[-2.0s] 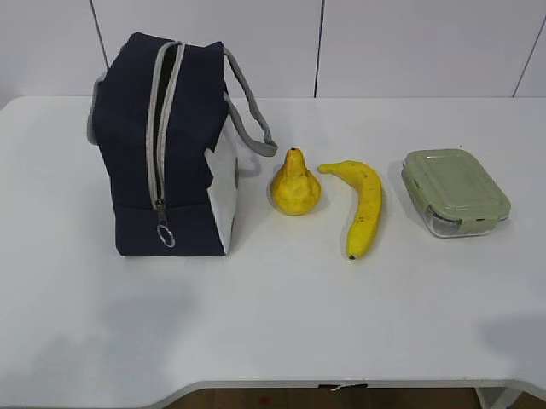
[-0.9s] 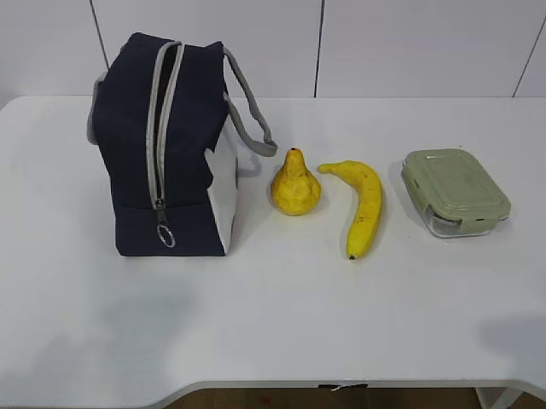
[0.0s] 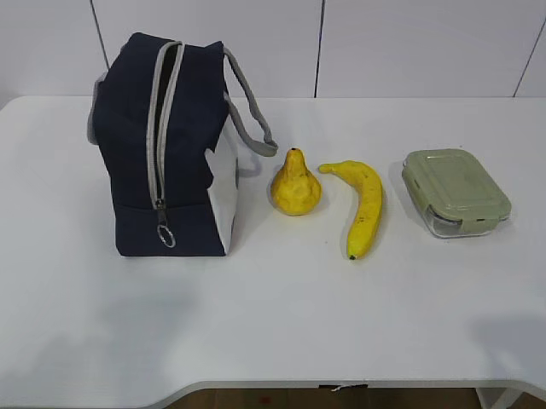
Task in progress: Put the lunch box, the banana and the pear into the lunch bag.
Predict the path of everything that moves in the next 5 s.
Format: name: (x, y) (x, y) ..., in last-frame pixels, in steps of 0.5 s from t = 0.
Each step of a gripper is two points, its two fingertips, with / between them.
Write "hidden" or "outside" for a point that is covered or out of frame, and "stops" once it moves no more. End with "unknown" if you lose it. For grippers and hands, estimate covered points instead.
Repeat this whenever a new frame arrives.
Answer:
robot's right gripper: outside outside outside outside (525, 82)/outside (483, 83)/(523, 89) (459, 103)/(496, 107) (457, 110)/(487, 117) (487, 120)/(509, 130) (501, 154)/(522, 166) (486, 166)/(507, 183)

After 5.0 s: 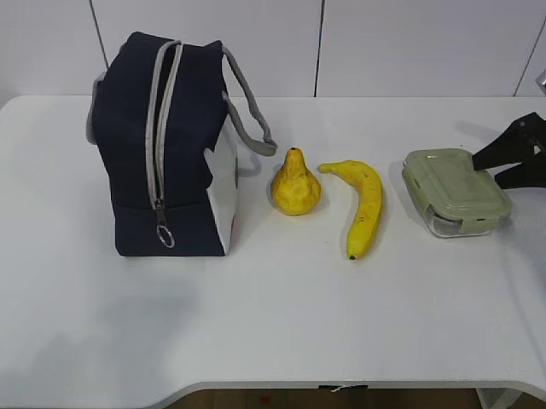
robot's right gripper: (485, 166)/(507, 183) (479, 166)/(498, 185) (478, 169)/(499, 188) (483, 161)/(504, 180) (484, 155)/(506, 175) (481, 158)/(502, 175) (476, 169)/(495, 186) (475, 170)/(495, 189) (474, 175)/(492, 194) (475, 176)/(490, 192) (476, 175)/(489, 190)

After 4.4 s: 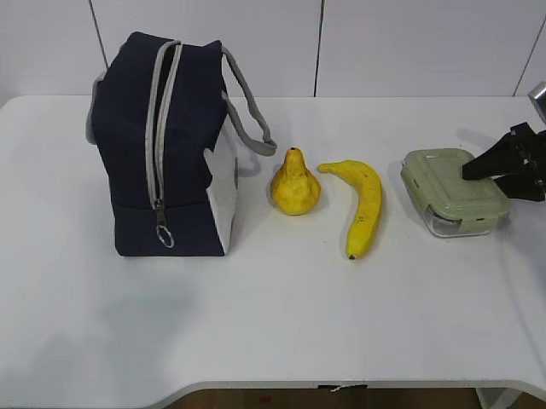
lunch box with green lid: (455, 193) (453, 192) (452, 191) (451, 189) (452, 184) (464, 148) (470, 117) (467, 107) (464, 107) stops
robot's left gripper: outside outside outside outside outside outside outside outside/(14, 27) (93, 40)/(118, 23) (108, 70)/(133, 56) (132, 80)/(133, 79)
robot's right gripper: (474, 176)/(490, 192) (476, 175)/(489, 190) (476, 175)/(488, 189) (476, 174)/(488, 188) (477, 166)/(490, 181) (489, 131)/(502, 148) (502, 90)/(515, 109) (489, 84)/(503, 104) stops

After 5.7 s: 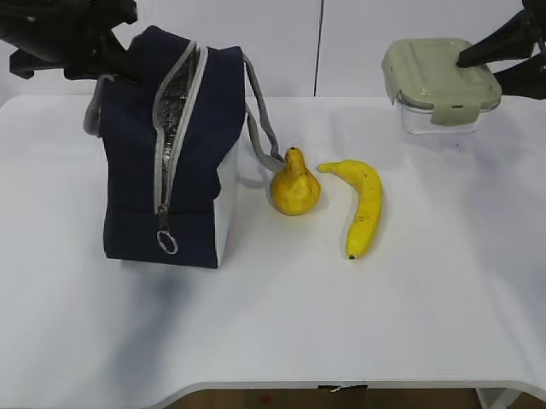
navy lunch bag: (171, 149) (171, 149) (182, 144) (170, 150) (189, 139) (170, 136) (162, 136) (174, 142) (183, 145) (164, 137) (160, 138)
lunch box with green lid: (441, 85) (365, 39) (271, 29) (249, 79) (208, 101) (181, 110) (163, 116) (169, 146) (189, 172) hidden hidden
robot's left gripper: (135, 73)/(136, 73) (150, 67)/(150, 67) (157, 59)/(157, 59) (161, 54)/(161, 54) (173, 41)/(173, 41) (173, 37)/(173, 37) (176, 35)/(176, 35) (175, 37)/(175, 36) (152, 37)/(152, 37) (115, 42)/(116, 42) (106, 46)/(106, 46)
robot's right gripper: (462, 62)/(475, 85) (387, 7)/(401, 35) outside/(307, 17) (274, 48)/(296, 69) (220, 78)/(245, 95) (199, 75)/(224, 88) (180, 81)/(206, 95) (160, 88)/(188, 106) (161, 69)/(192, 83) (245, 29)/(280, 30) (306, 98)/(340, 90)

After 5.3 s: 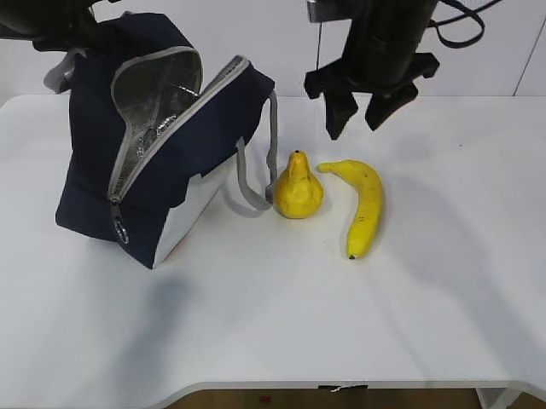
yellow banana: (364, 200) (364, 200) (364, 200) (364, 204) (363, 192) (347, 107) (289, 44) (213, 57) (200, 74) (208, 81) (203, 87)
robot's right gripper: (343, 132)/(379, 124) (372, 157)/(407, 151) (362, 186)/(395, 181) (361, 195)/(385, 192) (362, 195)/(383, 193) (348, 108)/(368, 107) (290, 12)/(311, 20) (205, 54)/(228, 62) (202, 68)/(226, 76) (208, 74)/(232, 82) (180, 84)/(209, 98)

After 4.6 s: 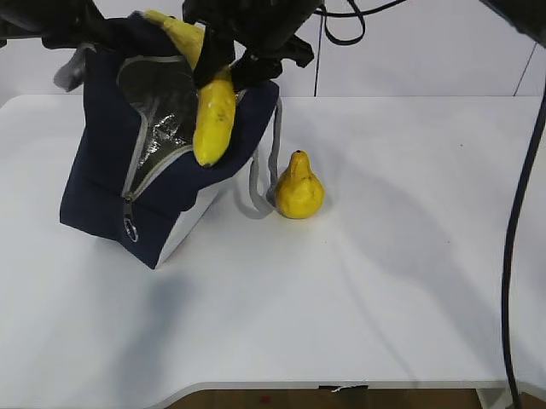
yellow banana: (209, 82) (200, 90) (192, 97) (183, 105) (188, 104) (195, 98) (200, 92) hidden hidden hidden hidden
robot's left gripper: (113, 42)/(113, 42) (113, 42)/(113, 42) (117, 47)/(117, 47) (122, 43)/(122, 43) stops
robot's right gripper: (207, 80)/(235, 88) (176, 91)/(204, 106) (169, 100)/(202, 115) (154, 84)/(191, 101) (159, 89)/(196, 97) (176, 83)/(218, 84) (188, 53)/(231, 53) (213, 42)/(255, 39) outside (289, 55)/(329, 44) (316, 122)/(352, 107)

